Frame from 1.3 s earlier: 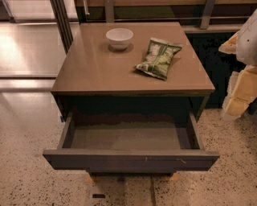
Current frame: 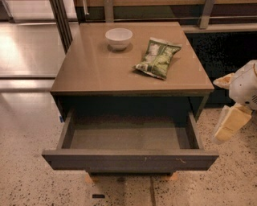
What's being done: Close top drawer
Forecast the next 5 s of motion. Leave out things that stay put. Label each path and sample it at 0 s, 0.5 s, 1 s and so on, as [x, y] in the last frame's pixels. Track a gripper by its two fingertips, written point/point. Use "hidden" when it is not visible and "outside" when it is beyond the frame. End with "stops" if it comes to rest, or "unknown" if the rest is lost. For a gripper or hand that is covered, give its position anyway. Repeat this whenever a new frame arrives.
gray top drawer: [131, 144] [131, 144] [131, 144] [131, 144] [131, 144] [131, 144] [131, 144] [131, 144] [131, 143] [131, 136] [131, 131]
robot gripper: [214, 82]/[215, 141] [201, 96]/[194, 142] [193, 109]/[187, 135] [190, 117]/[188, 125] [190, 125]/[190, 127] [188, 136]/[188, 138] [187, 147]/[188, 149] [187, 155]/[187, 158] [187, 162]/[187, 164] [184, 157]/[185, 159] [183, 151]/[183, 153]

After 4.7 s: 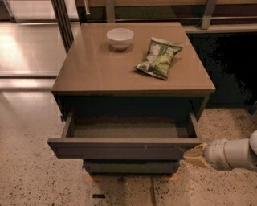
gray top drawer: [131, 134] [131, 130] [131, 125] [131, 120] [131, 115] [131, 113] stops
robot gripper: [184, 155]/[184, 157] [182, 149]/[183, 151] [181, 143]/[182, 145] [181, 137]/[181, 138] [182, 131]/[182, 132] [182, 129]/[182, 130] [183, 128]/[184, 129] [182, 131]/[182, 133] [182, 140]/[182, 141] [184, 138]/[181, 144] [186, 136]/[181, 146]

